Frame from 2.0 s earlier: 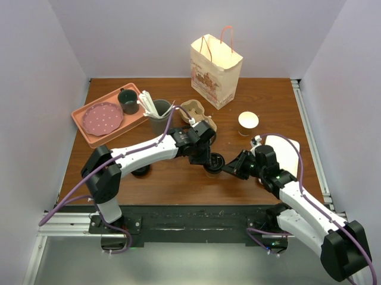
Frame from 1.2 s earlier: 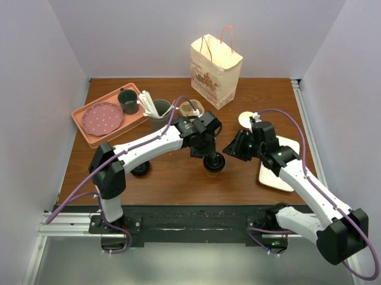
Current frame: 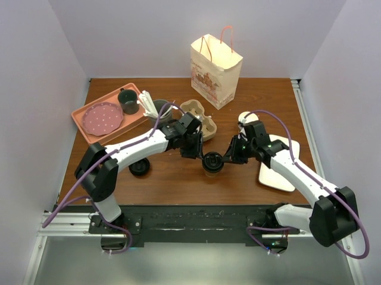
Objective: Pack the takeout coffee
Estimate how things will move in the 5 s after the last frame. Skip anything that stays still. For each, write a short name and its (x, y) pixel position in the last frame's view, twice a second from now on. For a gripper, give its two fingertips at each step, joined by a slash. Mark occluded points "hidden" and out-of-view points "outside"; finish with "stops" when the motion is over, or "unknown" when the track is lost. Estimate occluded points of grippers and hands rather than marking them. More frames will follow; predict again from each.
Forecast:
brown coffee cup with black lid: (213, 164) (213, 164) (213, 164) (213, 164) (213, 164) (213, 164) (213, 166) (221, 164) (231, 162) (240, 161) (241, 160)
robot's left gripper: (196, 158)/(202, 158) (193, 157)/(201, 157) (168, 137)/(184, 136) (158, 143)/(175, 142) (157, 143)/(174, 142) (157, 142)/(174, 142) (157, 142)/(173, 142) (157, 142)/(174, 142) (157, 142)/(174, 142) (156, 142)/(172, 142) (153, 141)/(171, 142)
robot's right gripper: (221, 161)/(222, 161) (218, 149)/(226, 151) (203, 158)/(221, 155) (201, 164)/(219, 159) (201, 162)/(219, 157) (202, 163)/(221, 158) (202, 162)/(220, 157) (203, 164)/(222, 158) (209, 163)/(224, 159) (231, 155)/(246, 154) (226, 137)/(245, 136)

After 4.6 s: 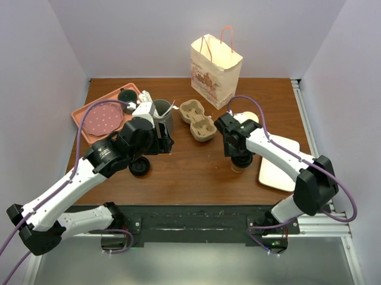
paper bag with orange handles: (215, 71) (215, 71) (215, 71) (215, 71) (213, 71) (214, 69) (213, 70) (191, 104) (184, 143) (188, 148) (188, 148)
robot's left gripper: (155, 142)/(172, 142) (152, 141)/(171, 141) (148, 140)/(170, 139) (149, 145)/(170, 141) (149, 147)/(170, 143) (149, 143)/(171, 140) (128, 130)/(152, 125) (117, 130)/(140, 125) (125, 144)/(147, 140) (137, 154)/(156, 151) (136, 144)/(156, 140)
robot's right gripper: (233, 154)/(249, 153) (223, 127)/(243, 127) (229, 71)/(246, 78) (231, 59)/(244, 67) (232, 68)/(235, 69) (233, 58)/(233, 58) (236, 40)/(236, 40) (209, 99)/(209, 99) (211, 127)/(212, 128) (215, 142)/(217, 143) (215, 144)/(216, 145)

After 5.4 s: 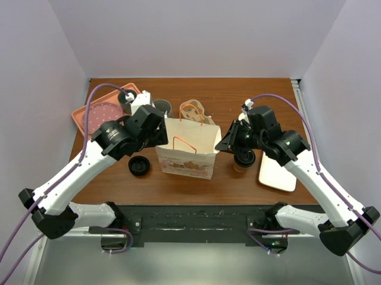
paper bag with orange handles: (188, 148) (186, 150) (174, 164) (170, 171) stops
cardboard cup carrier: (198, 120) (198, 120) (198, 120) (198, 120) (198, 120) (198, 120) (198, 120) (198, 120) (197, 117) (198, 111) (203, 86)
robot's left gripper: (143, 138)/(163, 136) (156, 135)/(156, 135) (141, 150)/(141, 150) (134, 158)/(144, 159) (132, 154)/(149, 153) (126, 148)/(145, 146) (127, 149)/(145, 145) (125, 149)/(143, 145) (125, 149)/(144, 145) (125, 149)/(144, 145) (128, 146)/(146, 144)
robot's right gripper: (216, 147)/(219, 148) (216, 128)/(224, 130) (214, 100)/(224, 101) (202, 111)/(210, 110) (194, 113)/(202, 111) (192, 119)/(201, 116) (193, 119)/(201, 116) (193, 118)/(201, 116) (194, 116)/(200, 114) (193, 109)/(199, 107) (199, 84)/(206, 82)

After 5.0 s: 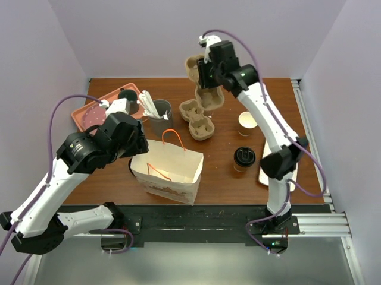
paper bag with orange handles: (170, 172) (170, 172) (170, 172) (170, 172) (170, 172) (170, 172) (170, 172) (171, 172) (174, 172) (176, 172) (179, 172)
cardboard cup carrier: (204, 83) (191, 92) (179, 103) (159, 125) (154, 135) (158, 143) (163, 150) (167, 156) (172, 161) (175, 165) (178, 168)
robot's left gripper: (128, 146)/(146, 143) (128, 143)/(146, 141) (124, 144)/(140, 141) (113, 149)/(129, 144) (114, 155)/(129, 150) (121, 157)/(136, 153) (134, 154)/(136, 154) (137, 153)/(137, 153) (141, 152)/(141, 152) (145, 152)/(145, 152) (150, 153)/(150, 153)
robot's right gripper: (200, 82)/(207, 80) (200, 76)/(206, 72) (185, 104)/(188, 98) (162, 130)/(163, 125) (155, 138)/(158, 133) (157, 141)/(161, 135) (159, 156)/(162, 149) (167, 160)/(171, 153) (170, 168)/(173, 161) (175, 165)/(178, 158) (176, 170)/(179, 164)

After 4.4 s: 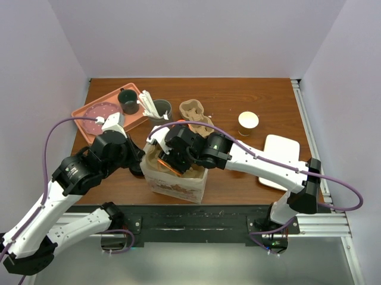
paper bag with orange handles: (176, 172) (178, 172) (181, 173) (182, 173) (182, 172) (182, 172) (184, 172) (184, 172) (187, 158) stops
cardboard cup carrier: (174, 164) (177, 167) (180, 170) (183, 173) (183, 175) (183, 176) (186, 176) (186, 176) (187, 167) stops
robot's left gripper: (144, 152)/(144, 152) (148, 152)/(148, 152) (152, 154)/(152, 154) (153, 155)/(153, 155) (149, 154)/(157, 154) (152, 148)/(160, 148) (160, 148)/(160, 148) (160, 147)/(160, 147) (159, 141)/(162, 141) (155, 146)/(160, 145) (157, 137)/(160, 137)
robot's right gripper: (173, 165)/(177, 159) (175, 168)/(179, 161) (179, 174)/(183, 168) (176, 174)/(182, 163) (163, 156)/(173, 146) (180, 137)/(194, 131) (191, 145)/(203, 139) (190, 133)/(190, 133) (190, 117)/(190, 117) (189, 120)/(189, 120) (188, 122)/(191, 120)

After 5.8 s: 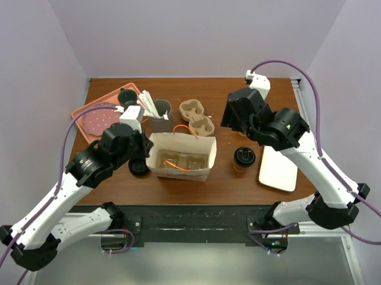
brown coffee cup with black lid: (243, 159) (243, 159) (243, 159) (244, 159) (244, 157) (245, 155) (246, 145) (239, 114) (216, 110) (198, 129) (194, 132)
robot's left gripper: (152, 143)/(152, 143) (159, 143)/(159, 143) (159, 143)/(159, 143) (158, 146)/(158, 146) (157, 147)/(157, 147) (153, 148)/(157, 149) (148, 146)/(158, 147) (148, 137)/(160, 138) (151, 136)/(161, 136) (153, 132)/(163, 132) (151, 136)/(161, 135)
robot's right gripper: (225, 116)/(242, 119) (237, 144)/(257, 148) (235, 152)/(255, 153) (235, 153)/(255, 155) (237, 156)/(254, 157) (238, 156)/(254, 157) (242, 147)/(259, 147) (243, 107)/(262, 105) (219, 116)/(232, 107) (206, 133)/(218, 120) (196, 135)/(208, 121)

